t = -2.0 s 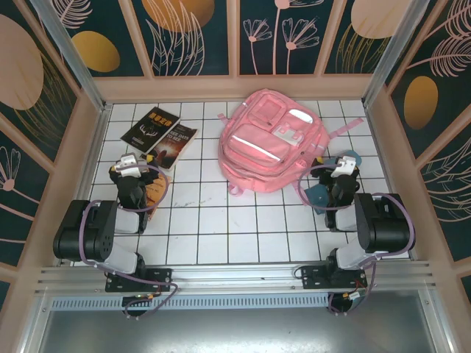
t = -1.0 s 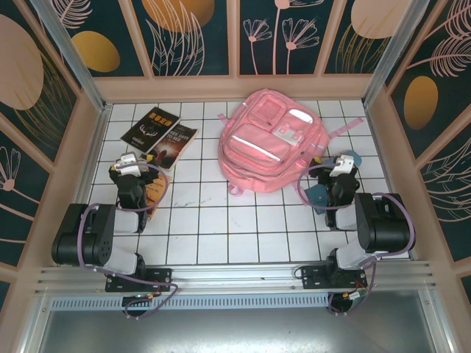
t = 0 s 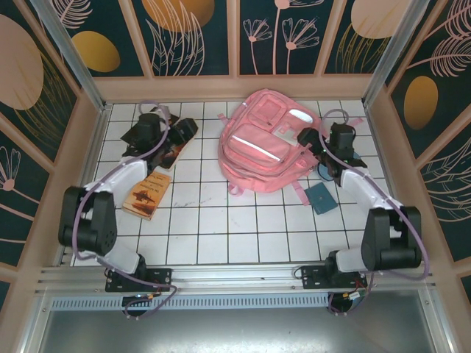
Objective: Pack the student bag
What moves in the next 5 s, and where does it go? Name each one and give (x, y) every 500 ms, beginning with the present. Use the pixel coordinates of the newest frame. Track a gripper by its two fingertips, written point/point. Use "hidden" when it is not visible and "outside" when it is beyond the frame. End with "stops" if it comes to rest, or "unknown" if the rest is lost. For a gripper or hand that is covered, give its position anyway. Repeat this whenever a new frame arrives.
pink backpack: (271, 141) (270, 141) (256, 147) (236, 158) (235, 160) (235, 160) (235, 159) (235, 156) (233, 153) stops
dark brown book with white title: (171, 145) (171, 145) (168, 146) (164, 148) (161, 149) stops
robot's left gripper: (178, 132)/(193, 124) (216, 154)/(225, 148) (211, 158)/(215, 156) (180, 185)/(192, 181) (211, 162)/(229, 163) (245, 164)/(256, 167) (251, 166)/(252, 167) (246, 149)/(246, 149) (240, 141)/(241, 141) stops
robot's right gripper: (303, 135)/(321, 150) (281, 137)/(297, 151) (267, 142)/(284, 153) (245, 155)/(263, 163) (283, 151)/(302, 163) (296, 160)/(314, 175) (297, 162)/(312, 174) (286, 166)/(299, 168) (276, 165)/(281, 164) (273, 164)/(279, 163) (274, 161)/(283, 159)

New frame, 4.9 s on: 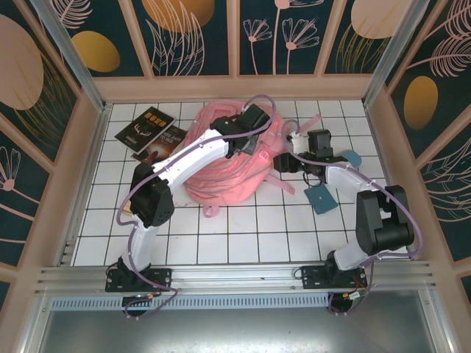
pink backpack: (233, 153) (232, 153) (231, 153) (231, 153) (231, 153) (231, 152) (231, 151) (231, 151) (235, 150) (243, 147) (246, 145)
robot's left gripper: (239, 139)/(240, 139) (238, 139)/(239, 139) (238, 139)/(238, 139) (237, 138)/(237, 138) (237, 137)/(237, 137) (236, 136)/(237, 137) (235, 135)/(235, 136) (236, 134)/(237, 134) (230, 128)/(248, 130) (226, 149)/(239, 161) (241, 152)/(250, 163)
robot's right gripper: (274, 161)/(283, 159) (270, 165)/(274, 163) (269, 169)/(275, 167) (265, 174)/(272, 170) (266, 171)/(273, 167) (266, 171)/(272, 168) (267, 166)/(269, 165) (255, 182)/(255, 181) (267, 178)/(268, 178) (280, 168)/(280, 168) (280, 168)/(280, 168)

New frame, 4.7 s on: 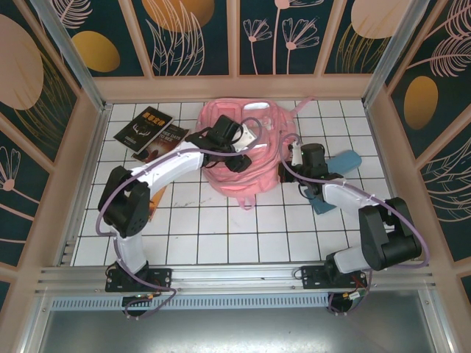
robot's left gripper: (235, 150)/(246, 162) (243, 154)/(251, 164) (247, 153)/(249, 155) (244, 147)/(254, 151) (223, 145)/(240, 146) (221, 160)/(237, 158) (236, 174)/(248, 172) (239, 174)/(245, 172) (236, 175)/(243, 173) (231, 175)/(234, 173) (230, 173)/(230, 173)
robot's right gripper: (280, 167)/(280, 167) (280, 168)/(280, 168) (272, 173)/(272, 173) (253, 185)/(262, 183) (292, 160)/(302, 171) (275, 159)/(279, 164) (262, 154)/(262, 154) (254, 151)/(254, 151) (251, 150)/(251, 150) (246, 152)/(246, 152) (254, 153)/(255, 154)

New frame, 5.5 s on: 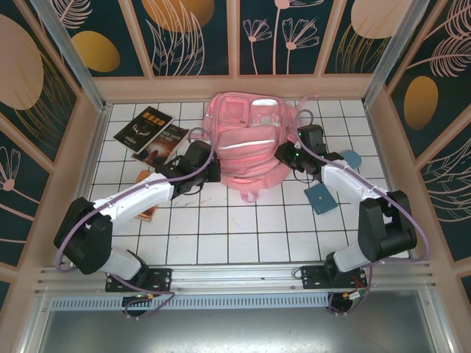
robot's left gripper: (216, 168)/(216, 168) (217, 176)/(225, 176) (217, 177)/(227, 178) (215, 176)/(227, 179) (222, 174)/(234, 178) (228, 171)/(234, 173) (230, 170)/(238, 173) (230, 169)/(232, 170) (218, 169)/(218, 169) (205, 161)/(206, 161) (185, 154)/(203, 152)
robot's right gripper: (277, 153)/(282, 156) (260, 166)/(270, 177) (260, 170)/(266, 178) (262, 157)/(262, 157) (260, 148)/(261, 148) (261, 148)/(261, 148) (260, 148)/(260, 148) (260, 148)/(260, 148) (272, 151)/(272, 151) (278, 153)/(278, 153) (276, 154)/(289, 163)

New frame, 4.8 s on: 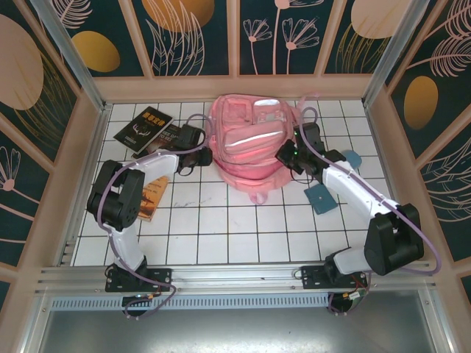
orange paperback book: (146, 196) (146, 196) (157, 193) (182, 194) (182, 194) (182, 194) (185, 192) (185, 191) (177, 189) (175, 184) (184, 178)
robot's left gripper: (201, 156)/(208, 156) (150, 172)/(172, 163) (145, 199)/(165, 187) (183, 197)/(201, 186) (163, 198)/(174, 190) (168, 202)/(174, 197) (172, 196)/(179, 189) (175, 193)/(177, 192) (173, 183)/(173, 183) (175, 171)/(175, 170) (177, 172)/(177, 172)
robot's right gripper: (280, 155)/(280, 155) (268, 154)/(285, 163) (244, 161)/(262, 168) (241, 161)/(259, 168) (205, 180)/(221, 182) (192, 190)/(205, 190) (192, 193)/(203, 193) (194, 193)/(202, 193) (194, 190)/(210, 191) (188, 187)/(203, 191) (192, 180)/(203, 188)

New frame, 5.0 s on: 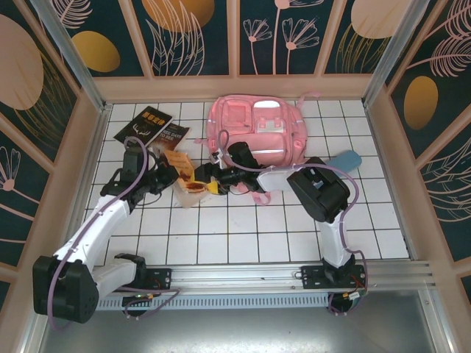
orange paperback book: (184, 178) (183, 182) (193, 176) (202, 164) (207, 138) (210, 132) (212, 127) (219, 124) (255, 127) (304, 139) (312, 147)
robot's left gripper: (177, 173)/(177, 172) (178, 176)/(178, 176) (165, 183)/(181, 172) (178, 168)/(192, 155) (192, 152)/(199, 139) (206, 148)/(209, 136) (207, 136)/(208, 134) (208, 132)/(208, 129) (208, 146)/(220, 136) (241, 147)/(260, 153) (255, 154)/(264, 169)
robot's right gripper: (192, 180)/(203, 188) (193, 185)/(202, 190) (200, 185)/(202, 186) (223, 155)/(224, 157) (224, 149)/(225, 150) (229, 141)/(229, 143) (231, 139)/(232, 146) (222, 139)/(223, 143) (263, 138)/(265, 141) (309, 151)/(311, 154) (312, 159)/(314, 162)

